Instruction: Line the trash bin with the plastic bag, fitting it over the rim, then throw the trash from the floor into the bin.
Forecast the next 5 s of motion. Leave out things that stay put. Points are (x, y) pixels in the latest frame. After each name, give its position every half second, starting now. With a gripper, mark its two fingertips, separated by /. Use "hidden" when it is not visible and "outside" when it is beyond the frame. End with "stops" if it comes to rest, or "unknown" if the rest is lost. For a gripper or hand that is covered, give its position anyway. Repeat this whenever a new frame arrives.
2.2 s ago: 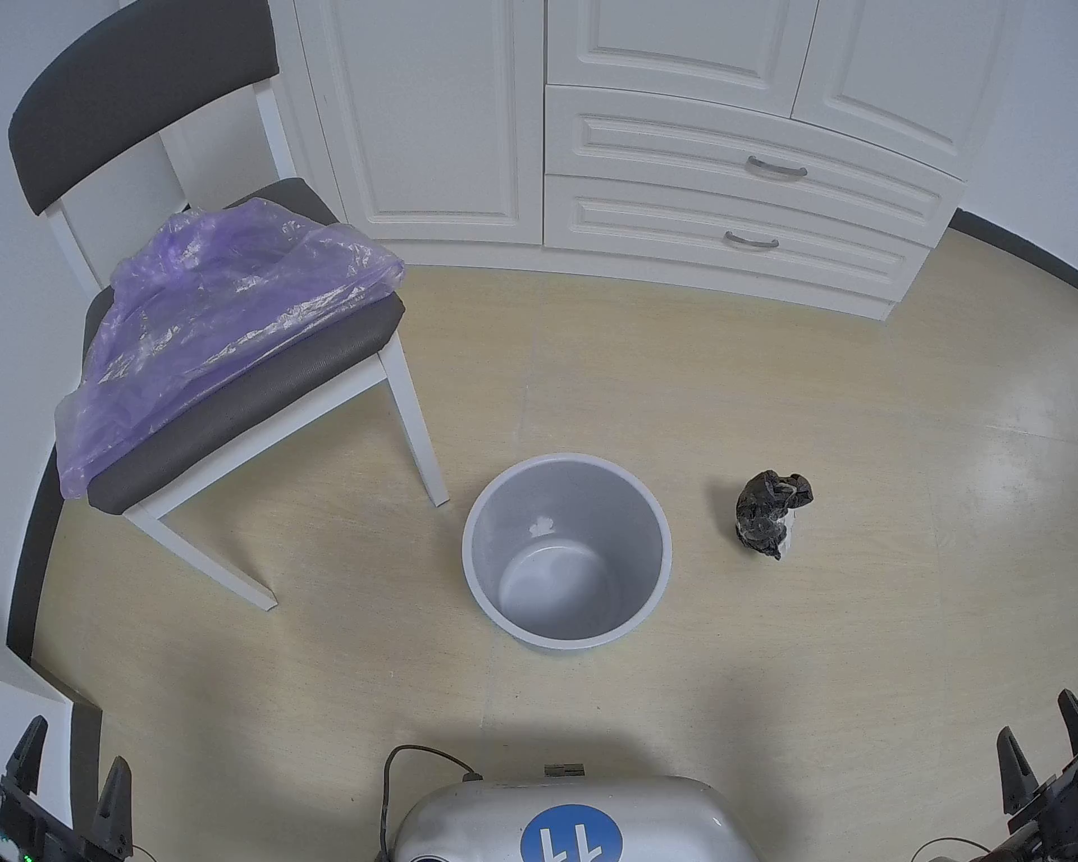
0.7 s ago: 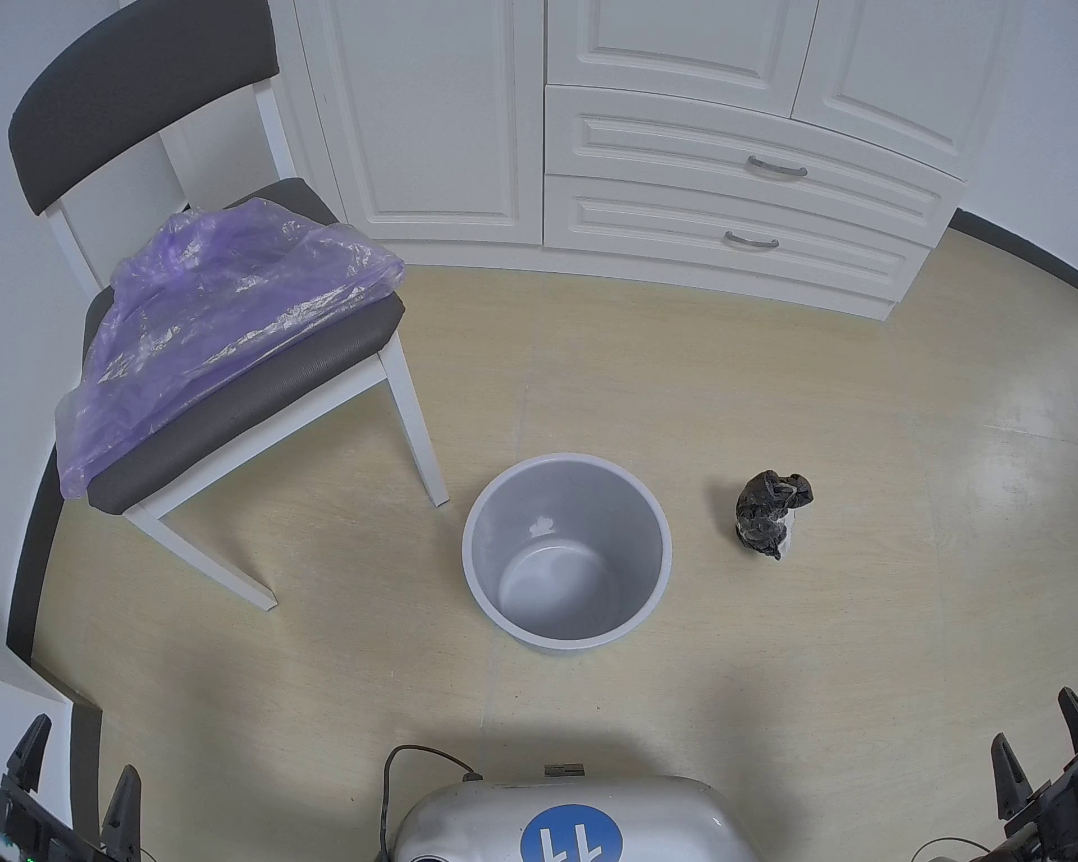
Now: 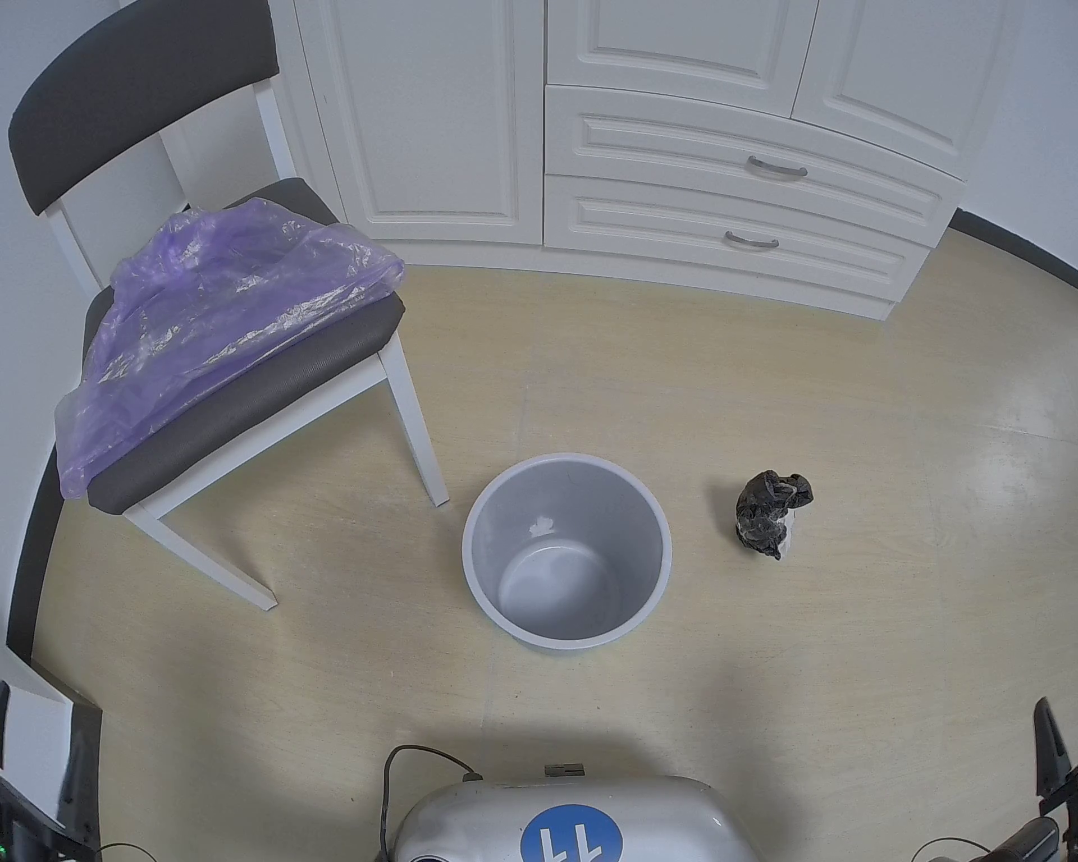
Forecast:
robot's left gripper: (9, 687)/(84, 733) outside/(16, 611) outside/(28, 573) (1, 481)/(69, 522) (10, 474)/(73, 510) outside/(60, 466) (9, 456)/(70, 483) (11, 433)/(73, 455) (12, 420)/(75, 439) (15, 422)/(78, 441) (14, 404)/(76, 421)
robot's right gripper: (1042, 701)/outside outside outside (1075, 366)/outside (1068, 371)/outside stops

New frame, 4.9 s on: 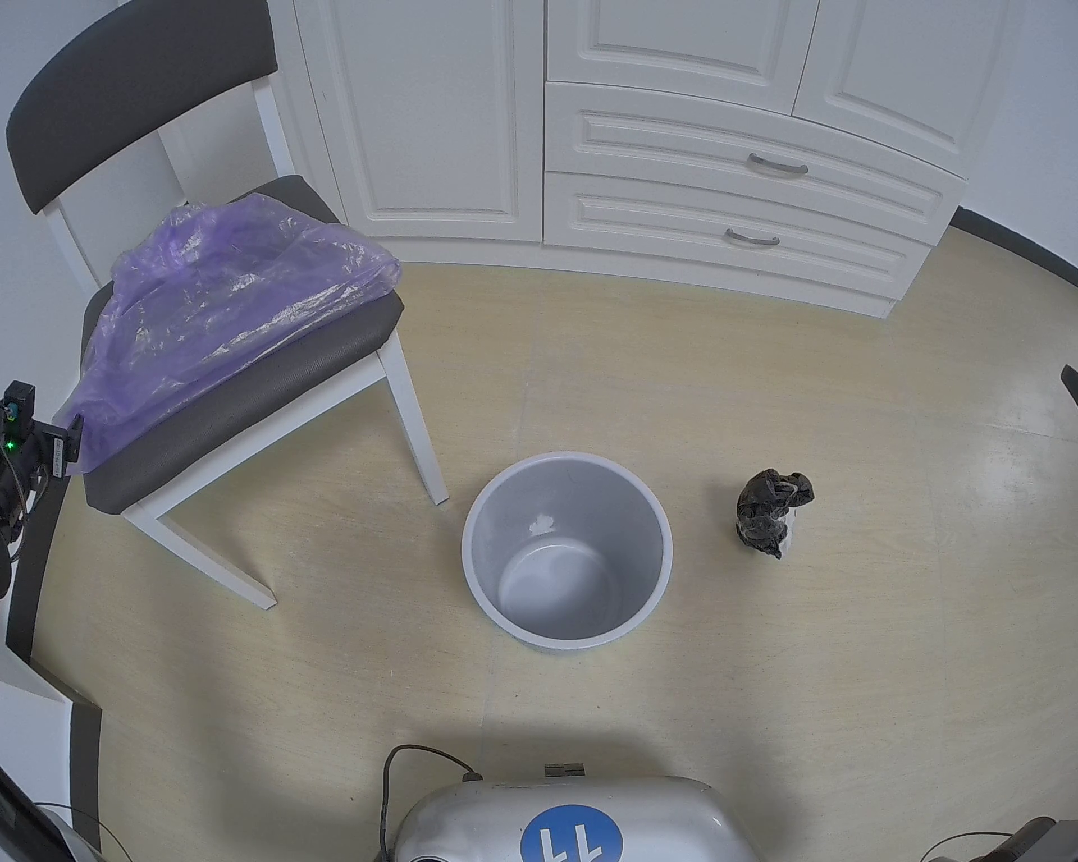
purple plastic bag: (212, 313) (209, 317) (205, 322) (208, 331) (219, 337) (232, 338) (232, 355) (276, 453) (327, 572) (360, 664) (322, 646)
robot's left gripper: (13, 403)/(76, 420) (43, 416)/(49, 417) (45, 434)/(49, 435) (53, 432)/(57, 433) (92, 428)/(96, 428) (136, 421)/(140, 423) (143, 412)/(147, 415) (162, 495)/(167, 502) (163, 564)/(167, 574) (152, 564)/(155, 575) (130, 534)/(132, 544)
robot's right gripper: (1068, 373)/outside (1066, 378)/outside (1062, 398)/outside (1041, 354)/outside (877, 370)/(956, 399) (813, 440)/(906, 441) (781, 479)/(878, 469) (756, 511)/(857, 492) (692, 551)/(795, 535) (664, 652)/(766, 631) (661, 686)/(762, 659)

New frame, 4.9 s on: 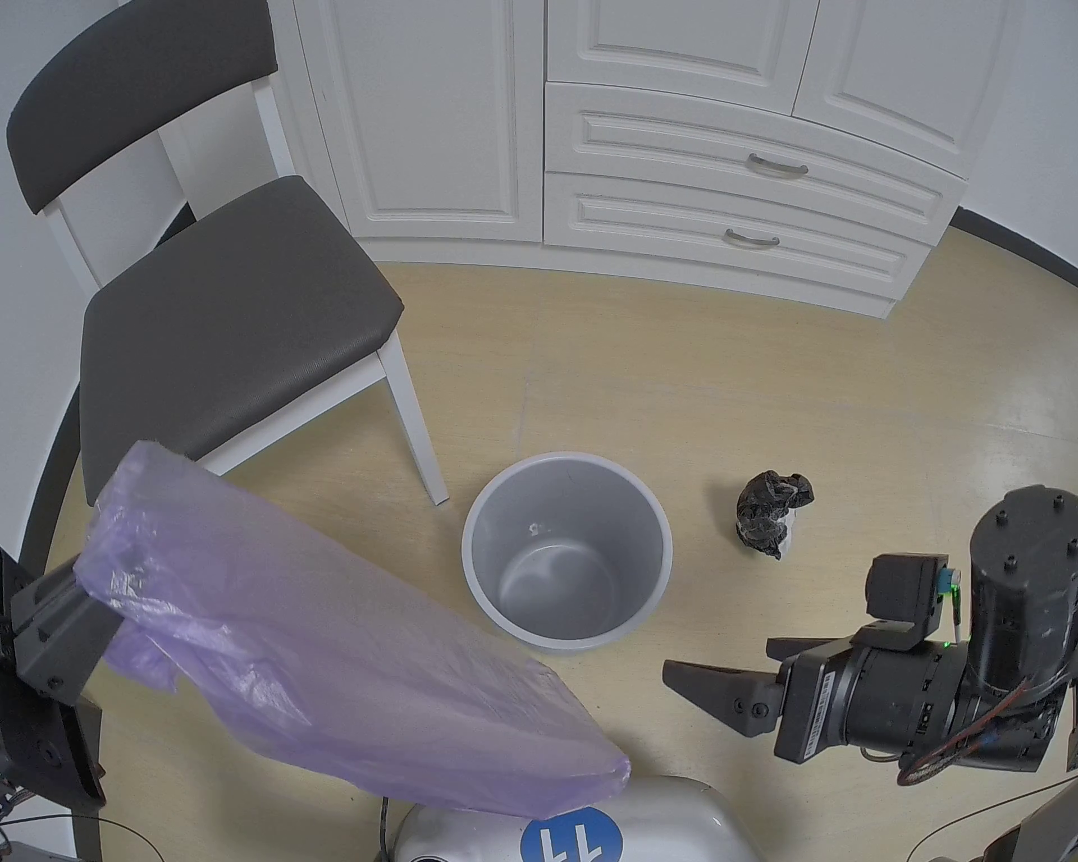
purple plastic bag: (330, 653) (290, 620) (266, 608) (264, 608) (261, 603) (244, 580) (230, 551) (229, 545) (231, 544) (232, 534) (263, 552)
robot's left gripper: (137, 544)/(139, 554) (89, 496)/(90, 505) (52, 472)/(52, 482) (49, 470)/(49, 480) (43, 462)/(43, 472) (6, 417)/(5, 425) outside outside outside outside outside
robot's right gripper: (673, 669)/(771, 646) (572, 699)/(681, 678) (556, 728)/(665, 705) (550, 767)/(659, 735) (513, 736)/(620, 718) (514, 738)/(618, 723) (484, 692)/(582, 694) (474, 672)/(564, 681) (490, 677)/(580, 681) (513, 647)/(602, 653) (577, 623)/(582, 623)

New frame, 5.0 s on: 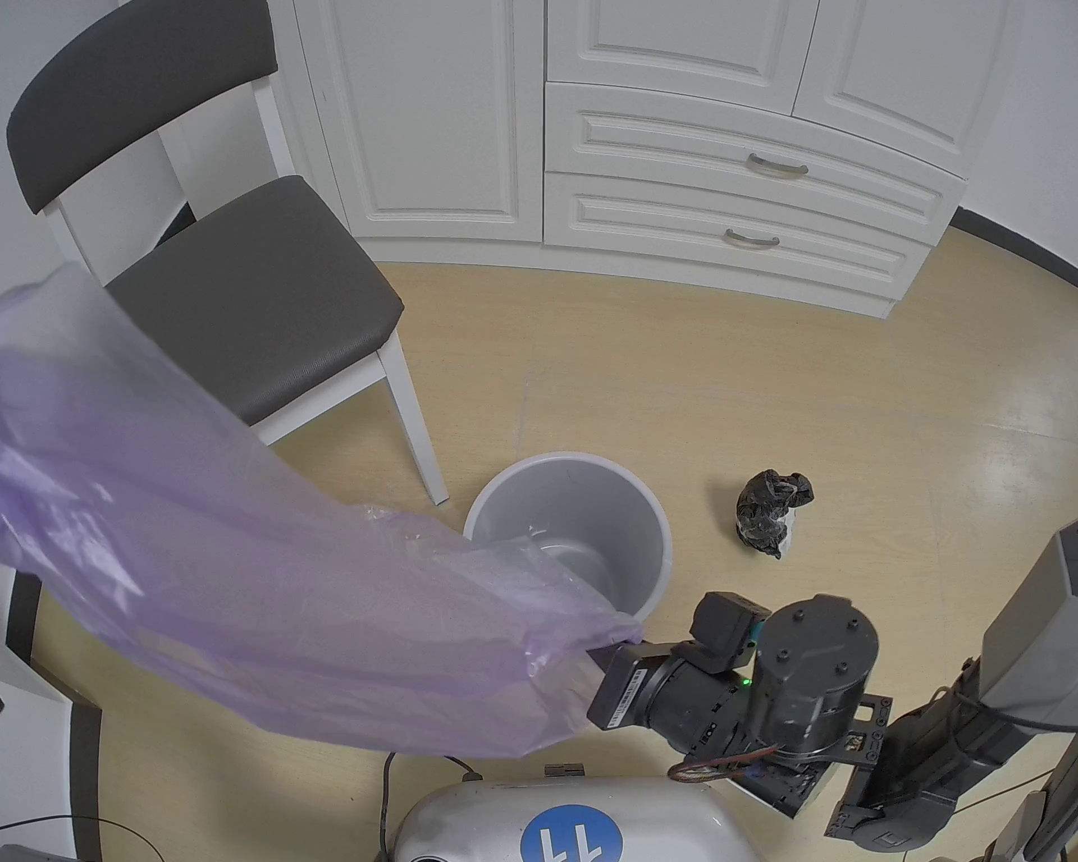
purple plastic bag: (263, 552) (442, 641) (554, 655) (561, 628) (552, 608) (554, 605) (551, 611) (557, 631) (563, 645) (570, 624) (593, 596)
robot's left gripper: outside (184, 593)/(187, 601) (250, 669)/(254, 674) (241, 612)/(246, 615) (217, 545)/(222, 548) (207, 540)/(212, 542) (201, 538)/(206, 540) (230, 518)/(235, 520) (288, 548)/(293, 552) (367, 470)/(373, 473) (423, 441)/(430, 443)
robot's right gripper: (577, 623)/(582, 623) (691, 568)/(696, 568) (801, 463)/(805, 464) (826, 501)/(830, 500) (866, 566)/(871, 563) (878, 580)/(883, 577) (887, 578)/(892, 575) (871, 570)/(876, 566) (828, 579)/(832, 575) (758, 598)/(763, 592) (782, 553)/(788, 549)

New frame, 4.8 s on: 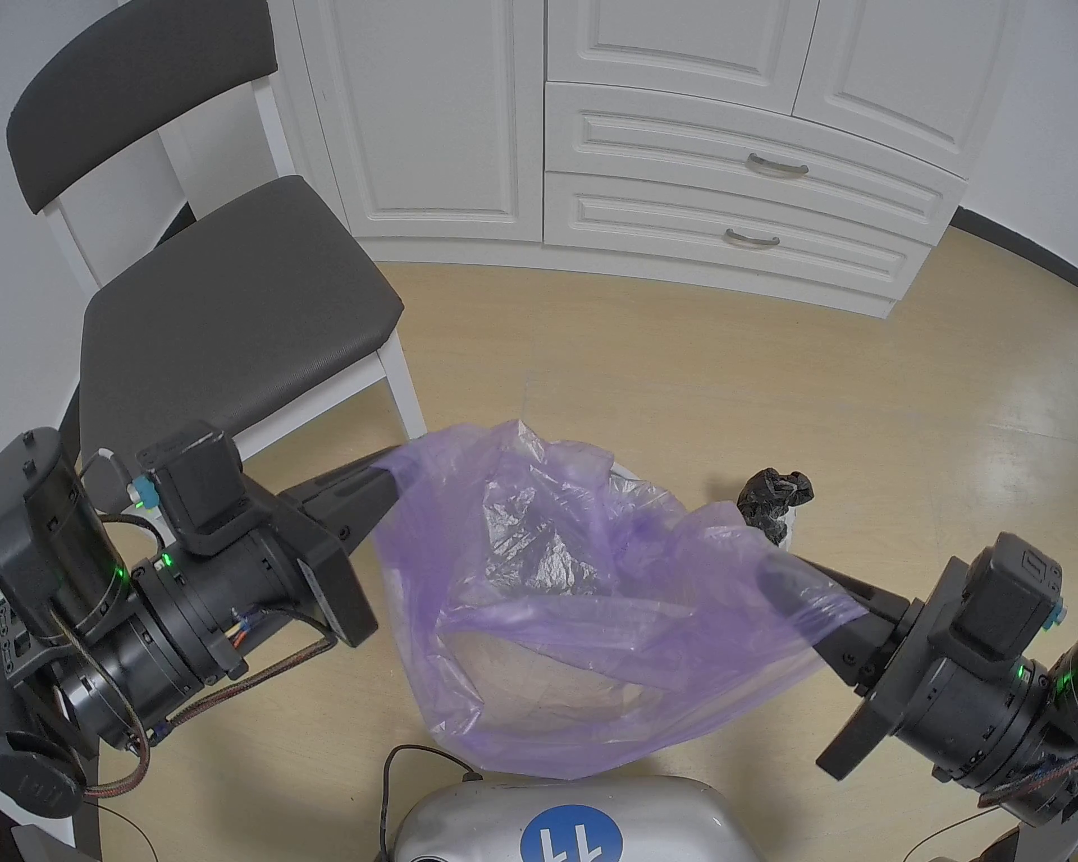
purple plastic bag: (584, 601) (606, 589) (603, 594) (584, 571) (565, 548) (570, 550) (569, 557) (570, 562) (583, 571) (578, 578) (567, 585)
robot's left gripper: (406, 458)/(413, 460) (437, 453)/(444, 456) (454, 431)/(461, 434) (474, 393)/(481, 393) (493, 375)/(499, 372) (512, 398)/(517, 395) (522, 430)/(526, 427) (520, 454)/(525, 452) (555, 494)/(560, 492) (563, 484)/(567, 482) (459, 487)/(463, 485)
robot's right gripper: (767, 571)/(772, 566) (803, 562)/(809, 557) (787, 523)/(792, 522) (699, 455)/(704, 457) (681, 472)/(686, 474) (679, 497)/(684, 499) (665, 507)/(669, 509) (631, 518)/(635, 520) (683, 518)/(687, 520) stops

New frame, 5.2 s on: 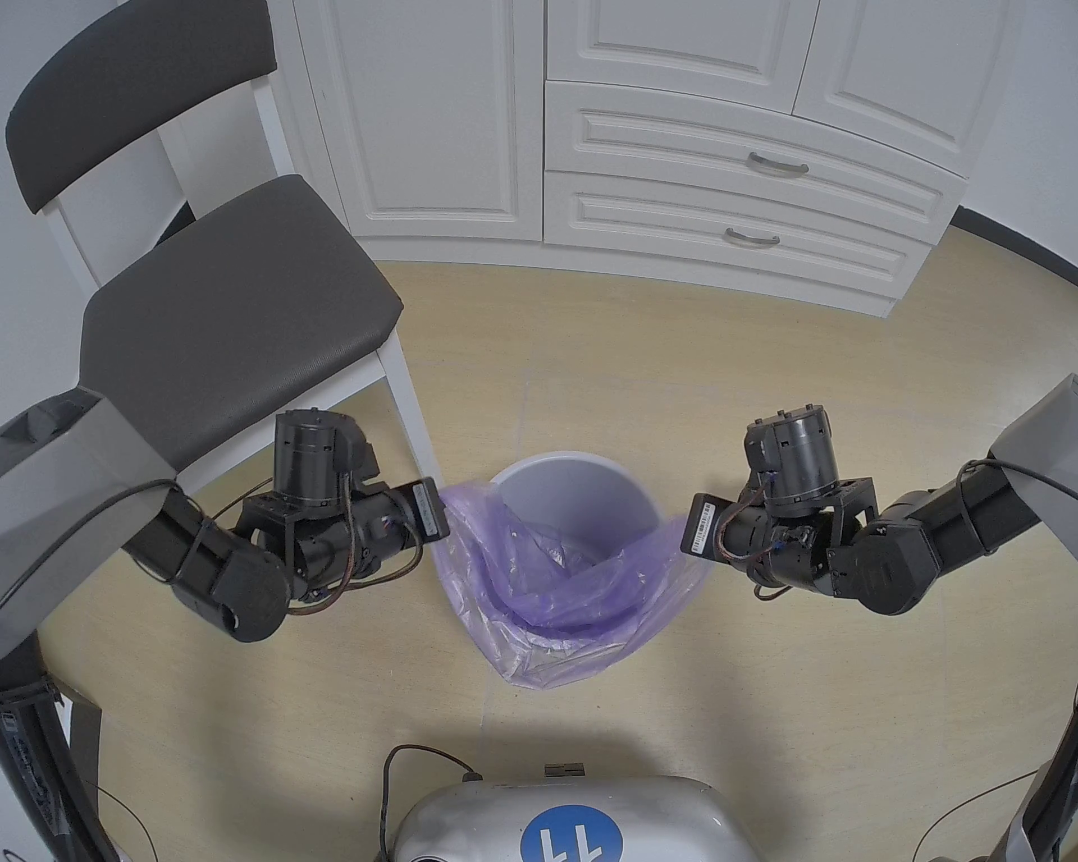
purple plastic bag: (564, 588) (566, 593) (577, 599) (588, 606) (584, 611) (581, 609) (578, 612) (598, 611) stops
robot's left gripper: (436, 502)/(441, 500) (384, 549)/(389, 550) (376, 558)/(380, 559) (372, 578)/(376, 580) (394, 581)/(398, 583) (400, 590)/(404, 591) (391, 582)/(395, 584) (392, 580)/(397, 581) (393, 587)/(397, 589) (391, 586)/(395, 587) (396, 577)/(400, 578)
robot's right gripper: (696, 527)/(701, 528) (758, 560)/(762, 559) (787, 628)/(791, 626) (801, 653)/(805, 650) (772, 642)/(775, 639) (760, 653)/(764, 650) (726, 674)/(789, 616) (759, 657)/(796, 592) (814, 634)/(836, 582) (809, 606)/(846, 563) (790, 545)/(862, 502)

